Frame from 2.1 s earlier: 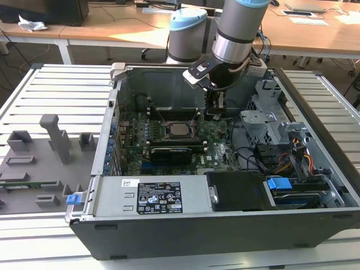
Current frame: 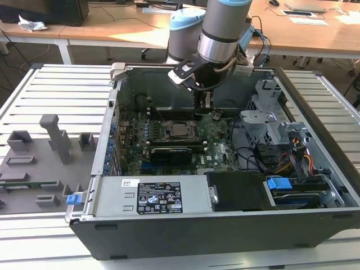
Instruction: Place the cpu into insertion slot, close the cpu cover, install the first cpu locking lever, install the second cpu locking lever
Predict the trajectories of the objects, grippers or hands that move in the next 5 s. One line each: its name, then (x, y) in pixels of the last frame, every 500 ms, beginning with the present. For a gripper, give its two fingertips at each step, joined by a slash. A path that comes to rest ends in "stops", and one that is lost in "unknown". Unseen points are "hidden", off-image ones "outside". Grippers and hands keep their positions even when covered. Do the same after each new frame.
gripper: (197, 120)/(197, 120) (196, 121)/(196, 121) (193, 121)/(193, 121) (186, 125)/(186, 125) (185, 125)/(185, 125) (178, 126)/(178, 125) stops

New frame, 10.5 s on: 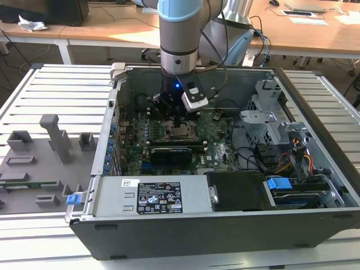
gripper: (178, 127)/(178, 127) (177, 128)/(177, 128) (175, 128)/(175, 128) (175, 129)/(174, 129) (173, 129)/(173, 129) (171, 130)/(171, 130) stops

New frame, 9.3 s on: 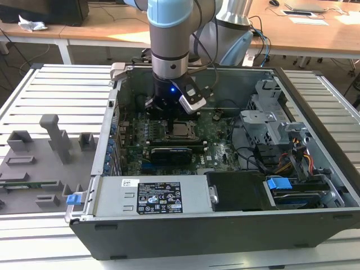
gripper: (171, 129)/(171, 129) (172, 130)/(171, 130) (174, 130)/(174, 131) (174, 132)/(174, 132) (174, 133)/(174, 133) (174, 133)/(174, 133) (174, 132)/(174, 132) (175, 127)/(174, 127) (175, 127)/(175, 127) (183, 127)/(182, 127) (183, 124)/(183, 124)

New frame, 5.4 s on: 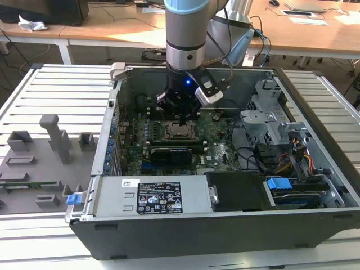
gripper: (183, 124)/(183, 124) (183, 124)/(183, 124) (183, 124)/(183, 124) (183, 124)/(183, 124) (181, 124)/(181, 125) (178, 125)/(178, 125) (176, 125)/(175, 125) (173, 125)/(173, 125) (171, 125)/(170, 125) (167, 125)/(167, 125) (163, 125)/(163, 125)

